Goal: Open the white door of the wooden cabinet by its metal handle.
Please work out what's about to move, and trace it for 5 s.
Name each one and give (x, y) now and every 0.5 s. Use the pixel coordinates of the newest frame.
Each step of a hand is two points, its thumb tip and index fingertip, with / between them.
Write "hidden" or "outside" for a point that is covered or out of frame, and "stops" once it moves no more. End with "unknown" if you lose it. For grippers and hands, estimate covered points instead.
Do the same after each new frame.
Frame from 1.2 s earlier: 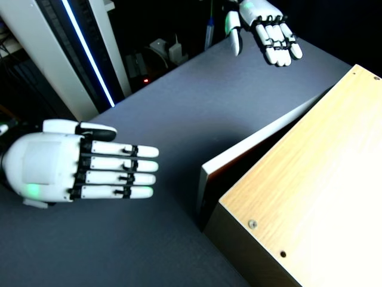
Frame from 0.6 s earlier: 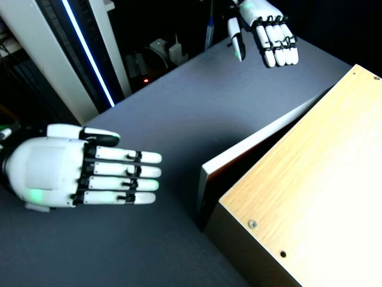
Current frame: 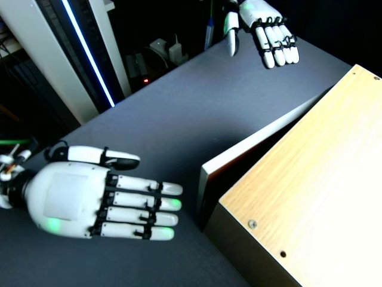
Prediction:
white cabinet door with brown inner side: (258, 158) (258, 158) (258, 158) (257, 156) (253, 150) (247, 136) (246, 127) (247, 117) (249, 105) (258, 94) (264, 89)
left robot hand: (140, 160)/(182, 190) (148, 162)/(192, 195) (157, 164)/(202, 201) (158, 160)/(203, 196) (151, 150)/(196, 182) (140, 130)/(187, 152) (137, 114)/(184, 131) (142, 97)/(189, 107) (152, 80)/(199, 83) (162, 68)/(209, 63) (176, 52)/(219, 41)
right robot hand: (232, 56)/(271, 68) (234, 56)/(271, 68) (235, 57)/(270, 68) (234, 58)/(268, 69) (233, 58)/(268, 70) (234, 57)/(268, 69) (234, 57)/(268, 70) (234, 57)/(269, 69) (236, 57)/(270, 67) (238, 53)/(278, 59) (239, 52)/(279, 59)

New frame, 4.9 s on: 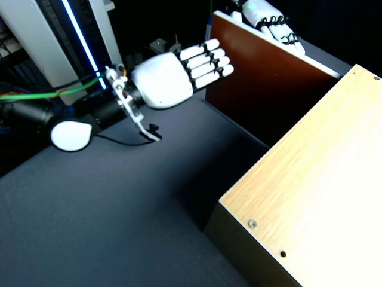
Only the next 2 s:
left robot hand: (175, 54)/(218, 42) (181, 46)/(221, 33) (179, 56)/(224, 49) (159, 87)/(208, 93) (134, 107)/(180, 126)
right robot hand: (239, 51)/(279, 59) (240, 52)/(279, 60) (239, 52)/(278, 60) (240, 48)/(277, 55) (243, 42)/(279, 47)

